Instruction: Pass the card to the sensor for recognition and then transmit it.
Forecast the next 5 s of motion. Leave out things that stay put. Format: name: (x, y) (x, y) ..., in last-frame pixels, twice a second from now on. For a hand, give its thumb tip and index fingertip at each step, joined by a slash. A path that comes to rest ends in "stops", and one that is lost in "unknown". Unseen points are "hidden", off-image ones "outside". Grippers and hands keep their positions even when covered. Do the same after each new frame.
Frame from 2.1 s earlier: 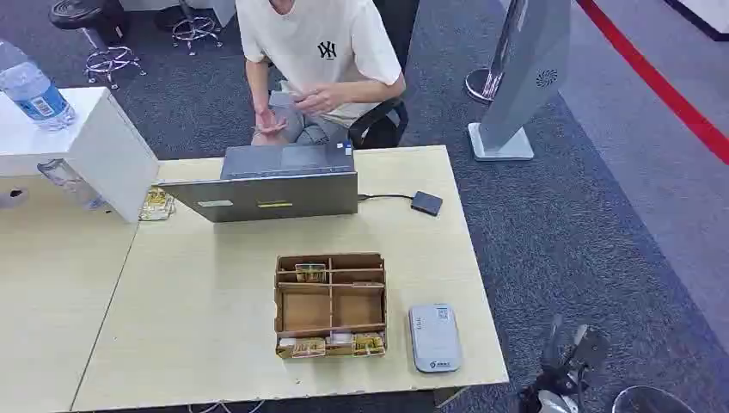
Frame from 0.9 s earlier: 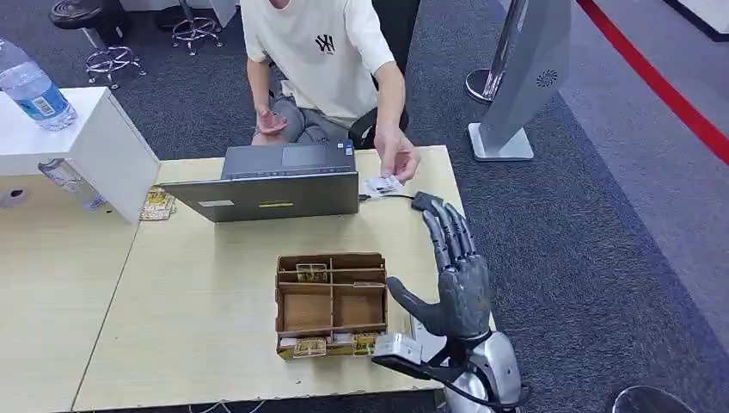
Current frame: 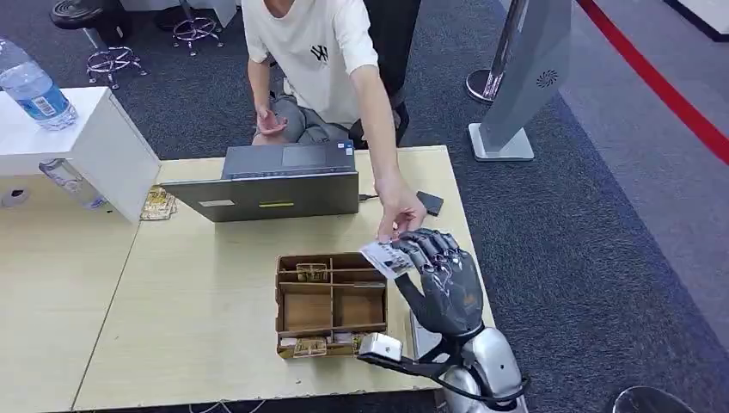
white ID card: (387, 259) (400, 256) (391, 265) (434, 281) (447, 299) (443, 311) (443, 314) (437, 312) (436, 292) (434, 227) (398, 169)
robot hand: (399, 275)/(394, 243) (407, 261)/(406, 249) (401, 266)/(416, 253) (442, 283)/(457, 269) (454, 299)/(465, 283) (451, 309)/(457, 290) (452, 310)/(456, 290) (445, 307)/(449, 287) (444, 290)/(451, 271) (444, 234)/(455, 218) (415, 204)/(420, 177)
human hand on the left: (273, 113)/(286, 123) (273, 113)/(287, 122) (276, 122)/(271, 130) (294, 130)/(287, 147) (305, 133)/(298, 153) (304, 130)/(298, 147) (298, 126)/(290, 138) (281, 122)/(276, 128) stops
human hand on the right: (383, 238)/(398, 238) (383, 212)/(393, 235) (277, 90)/(276, 98) (284, 92)/(281, 100) (288, 92)/(284, 100) (289, 92)/(285, 100) (289, 92)/(286, 100) (289, 88)/(286, 99) (291, 90)/(289, 101) (311, 98)/(312, 110) (329, 104)/(336, 120)

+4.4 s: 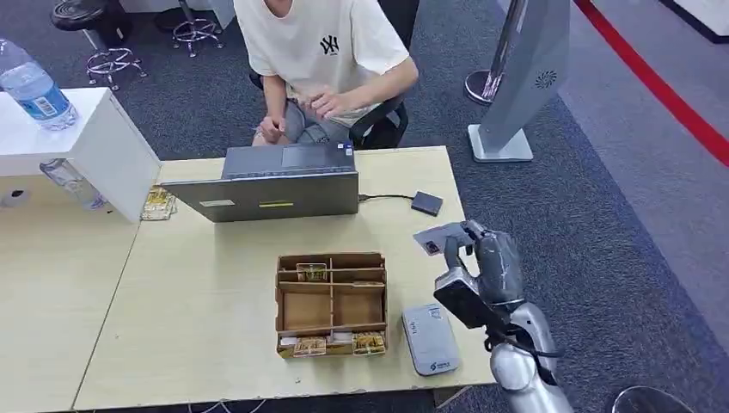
white ID card: (441, 238) (405, 181) (369, 123) hidden hidden hidden hidden hidden hidden hidden hidden
yellow patterned card: (366, 285) (366, 285) (366, 285) (366, 285) (366, 285) (366, 285) (366, 285) (366, 285) (366, 285) (369, 281) (371, 258)
robot hand: (450, 240)/(462, 226) (420, 210)/(427, 185) (391, 180)/(392, 144) (366, 240)/(362, 183) (355, 293)/(359, 227) (356, 299)/(356, 259) (357, 301)/(355, 275) (359, 297)/(360, 267) (364, 293)/(366, 267) (368, 284)/(369, 272) (378, 261)/(382, 250)
human hand on the left: (284, 124)/(280, 132) (283, 124)/(279, 131) (283, 123)/(277, 129) (291, 126)/(284, 136) (305, 133)/(296, 144) (302, 135)/(292, 148) (298, 135)/(288, 150) (301, 133)/(293, 151) (302, 133)/(295, 152) (300, 131)/(294, 149) (300, 130)/(294, 144)
human hand on the right: (308, 97)/(308, 108) (326, 103)/(331, 118) (344, 109)/(354, 127) (309, 89)/(309, 102) (292, 88)/(287, 97) stops

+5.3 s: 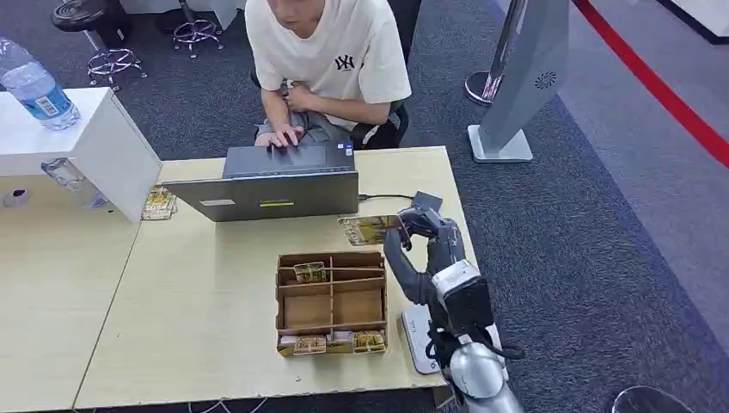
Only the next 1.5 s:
yellow patterned card: (370, 229) (382, 179) (357, 152) (314, 83)
robot hand: (392, 233)/(401, 220) (384, 181)/(390, 171) (357, 159)/(354, 140) (343, 168)/(345, 111)
human hand on the left: (302, 130)/(296, 144) (284, 127)/(272, 133) stops
human hand on the right: (292, 84)/(286, 98) (304, 90)/(296, 99) (361, 131)/(369, 141) (310, 83)/(301, 90)

